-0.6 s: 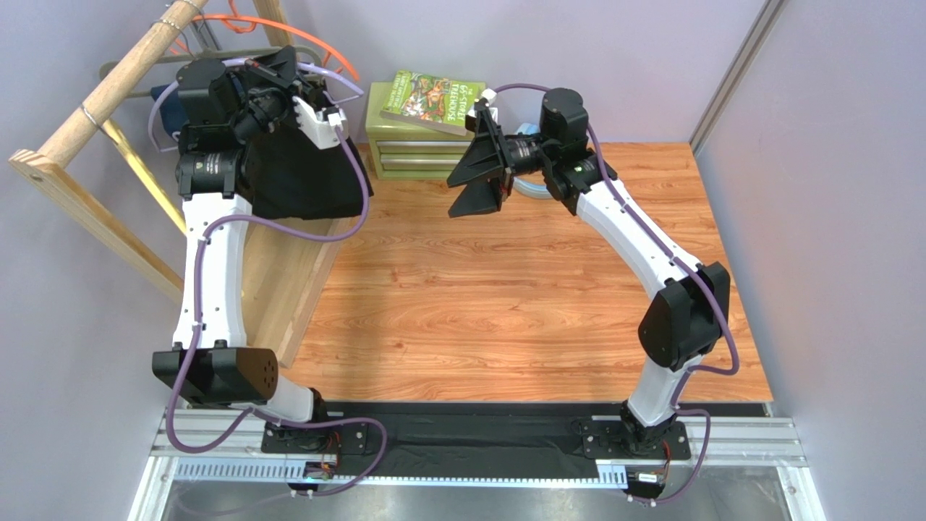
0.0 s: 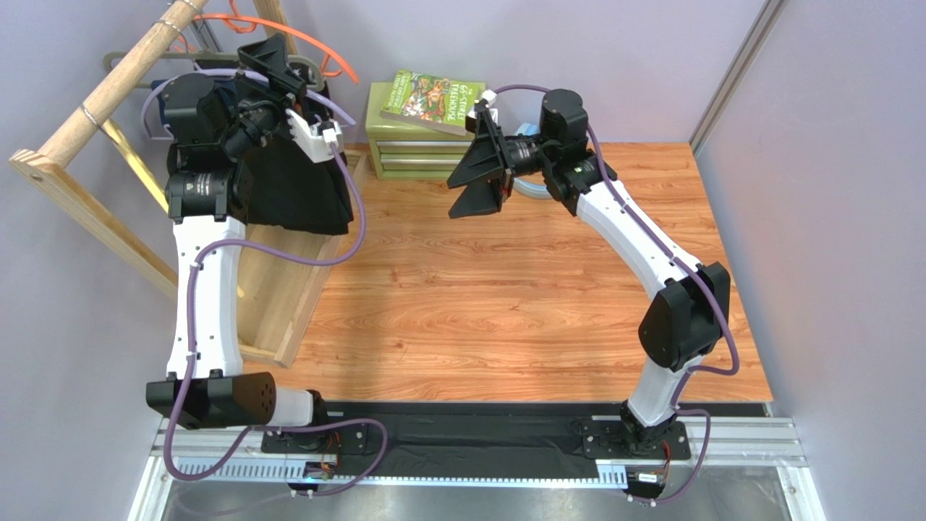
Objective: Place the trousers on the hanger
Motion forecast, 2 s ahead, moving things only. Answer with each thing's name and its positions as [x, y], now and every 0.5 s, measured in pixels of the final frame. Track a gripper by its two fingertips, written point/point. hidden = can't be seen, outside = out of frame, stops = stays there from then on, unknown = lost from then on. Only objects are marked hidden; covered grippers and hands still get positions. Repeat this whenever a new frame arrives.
black trousers: [275, 169] [249, 176] [229, 172] stops
lavender hanger: [249, 103] [239, 119] [232, 120] stops
robot's left gripper: [284, 39]/[290, 73] [283, 77]/[287, 121] [281, 135]/[291, 185] [361, 140]/[378, 201] [455, 191]/[473, 234]
robot's right gripper: [448, 184]/[448, 212] [451, 183]/[451, 211] [462, 186]/[459, 211] [494, 177]/[490, 198] [551, 196]/[572, 197]

